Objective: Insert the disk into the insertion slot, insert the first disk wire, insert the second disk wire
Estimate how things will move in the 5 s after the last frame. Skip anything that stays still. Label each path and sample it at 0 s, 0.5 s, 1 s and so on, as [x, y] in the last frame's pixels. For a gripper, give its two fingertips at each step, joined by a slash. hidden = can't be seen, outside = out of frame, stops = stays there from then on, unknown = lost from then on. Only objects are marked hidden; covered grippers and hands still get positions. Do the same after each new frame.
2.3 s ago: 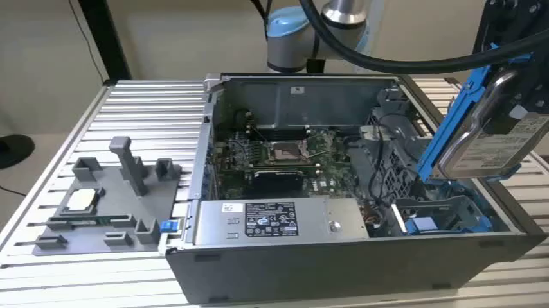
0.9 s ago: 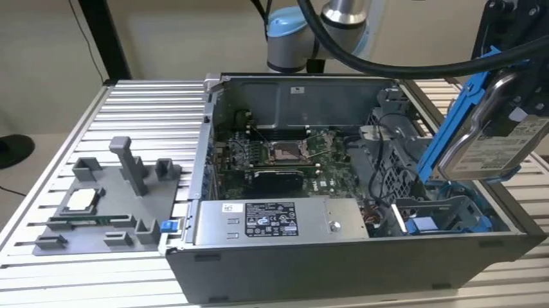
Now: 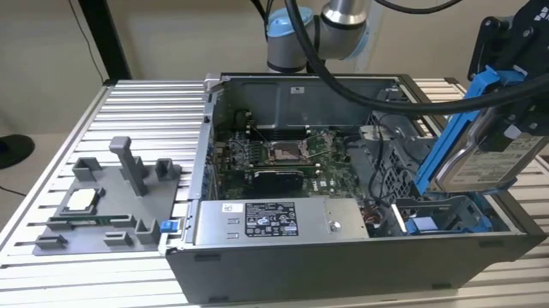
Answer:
hard disk in blue caddy: [489, 138] [483, 145] [477, 152] [472, 158] [468, 163] [465, 167] [462, 171] [459, 175] [455, 180] [450, 188] [444, 197]
gripper: [482, 137]/[482, 137] [477, 144]/[477, 144] [472, 150]/[472, 150] [468, 155]/[468, 155] [464, 160]/[464, 160] [460, 166]/[460, 166] [457, 169]/[457, 169] [454, 172]/[454, 172] [453, 174]/[453, 174] [450, 178]/[450, 178] [446, 182]/[446, 182]

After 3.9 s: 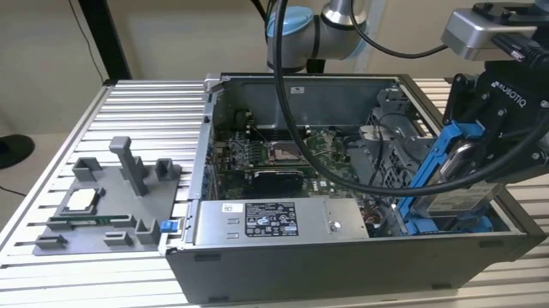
hard disk in blue caddy: [456, 178] [451, 187] [445, 196] [439, 204] [429, 221] [424, 230] stops
gripper: [453, 174]/[453, 174] [451, 177]/[451, 177] [447, 181]/[447, 181] [444, 185]/[444, 185] [433, 153]/[469, 208] [433, 153]/[469, 208] [434, 151]/[469, 205] [435, 147]/[469, 198] [438, 143]/[471, 192] [436, 139]/[468, 185] [436, 138]/[468, 182]

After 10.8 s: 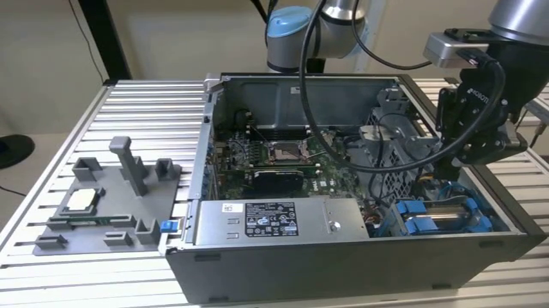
multicoloured disk power wire with black connector: [431, 181] [431, 181] [431, 181] [431, 181] [431, 181] [430, 180] [428, 174] [427, 170] [428, 174] [433, 180] [437, 184]
gripper: [433, 143]/[466, 184] [443, 169]/[443, 169] [443, 169]/[443, 169] [443, 169]/[443, 169] [443, 169]/[443, 169] [442, 168]/[442, 168] [439, 164]/[439, 164] [438, 162]/[438, 162] [443, 169]/[443, 169] [450, 177]/[450, 177] [456, 183]/[456, 183]

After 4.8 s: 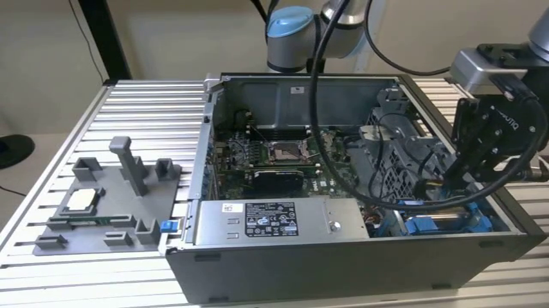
gripper: [454, 180]/[454, 180] [459, 186]/[459, 186] [462, 187]/[462, 187] [464, 187]/[464, 187] [461, 187]/[461, 187] [456, 188]/[456, 188] [456, 189]/[456, 189] [456, 190]/[456, 190] [456, 191]/[456, 191] stops

